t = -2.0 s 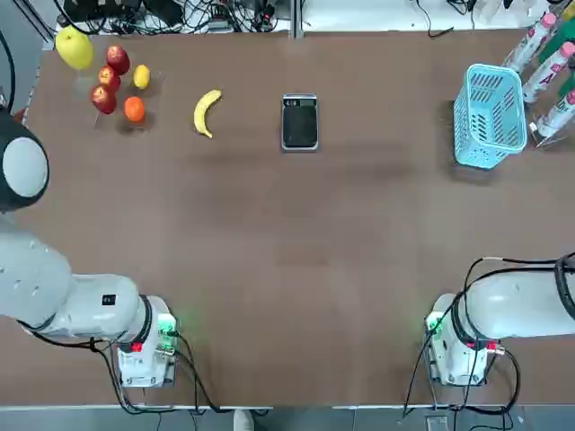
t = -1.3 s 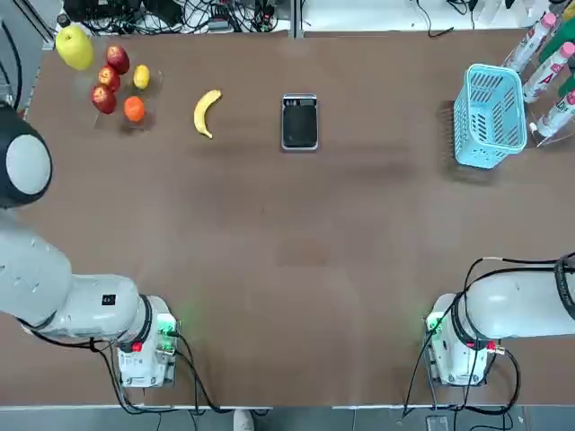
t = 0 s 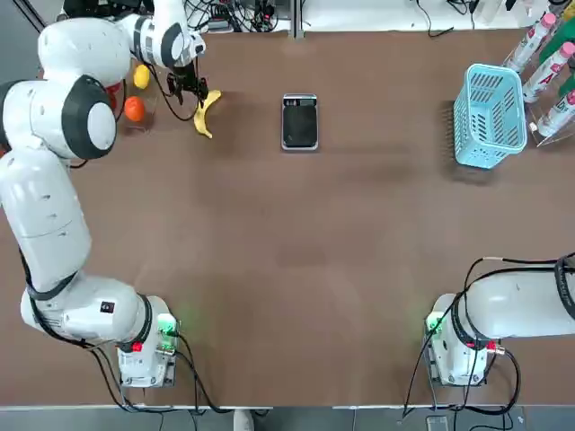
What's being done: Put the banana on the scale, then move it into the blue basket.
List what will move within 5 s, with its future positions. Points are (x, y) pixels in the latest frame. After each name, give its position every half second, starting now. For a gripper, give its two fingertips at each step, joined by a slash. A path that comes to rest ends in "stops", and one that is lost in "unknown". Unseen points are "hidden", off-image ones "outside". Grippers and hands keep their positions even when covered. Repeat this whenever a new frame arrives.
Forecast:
yellow banana: (204, 112) (204, 112) (204, 110) (212, 103) (252, 101) (282, 107) (299, 117) stops
left gripper: (181, 104)/(203, 104) (189, 110)/(208, 111) (193, 113)/(207, 114) (201, 103)/(214, 104) (242, 100)/(255, 100) (271, 107)/(284, 106) (289, 119)/(303, 118) (286, 127)/(306, 123) (282, 115)/(307, 110) (234, 62)/(263, 54) outside

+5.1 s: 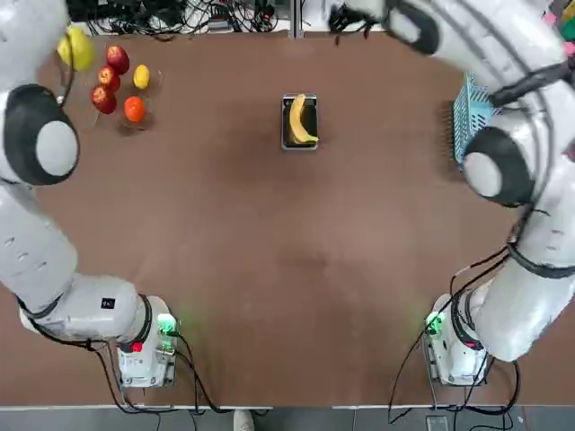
yellow banana: (299, 121) (299, 121) (299, 121) hidden hidden hidden hidden (464, 71) (499, 94) (495, 112) (488, 121)
right gripper: (337, 44)/(366, 38) (302, 81)/(328, 78) (286, 107)/(311, 106) (286, 120)/(307, 120) (289, 121)/(304, 121) (300, 100)/(314, 100) (367, 72)/(380, 71) (451, 67)/(465, 64) (485, 89)/(498, 85) (478, 101)/(492, 98) (455, 77)/(475, 75)

